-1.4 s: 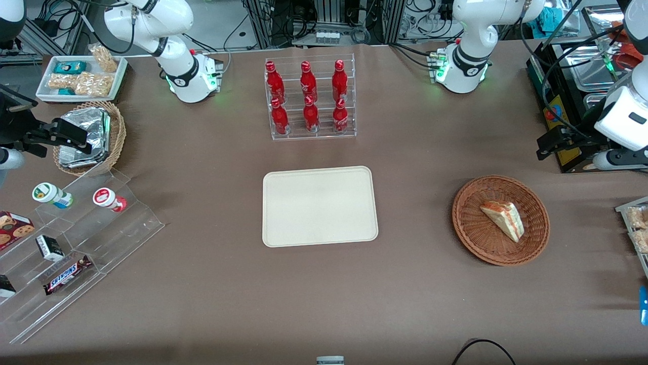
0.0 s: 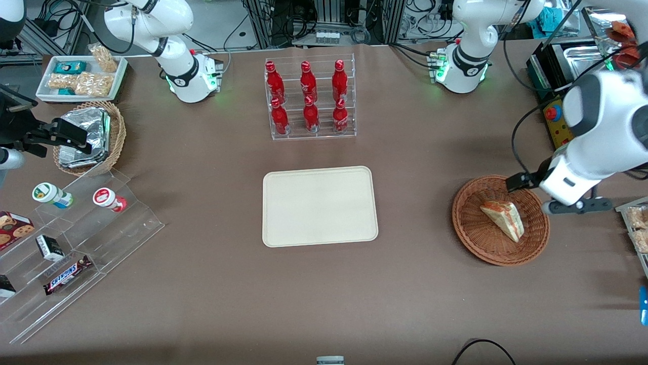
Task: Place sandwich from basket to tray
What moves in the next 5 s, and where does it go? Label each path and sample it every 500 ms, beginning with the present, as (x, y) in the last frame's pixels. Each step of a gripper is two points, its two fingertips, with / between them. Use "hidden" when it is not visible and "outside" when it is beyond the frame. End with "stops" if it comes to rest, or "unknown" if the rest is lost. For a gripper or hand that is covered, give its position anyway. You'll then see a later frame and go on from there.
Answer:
triangular sandwich: (504, 219) (504, 219) (504, 219) (501, 215) (448, 216) (366, 210) (334, 207) (326, 206) (319, 206) stops
gripper: (510, 190)/(544, 187) (509, 209)/(534, 199) (500, 223)/(514, 204) (503, 205)/(508, 200) (447, 200)/(452, 199) (356, 195)/(361, 194) (318, 192)/(322, 191) (310, 196)/(322, 194) (324, 180)/(354, 174) (379, 186)/(410, 178) (449, 170)/(483, 166)

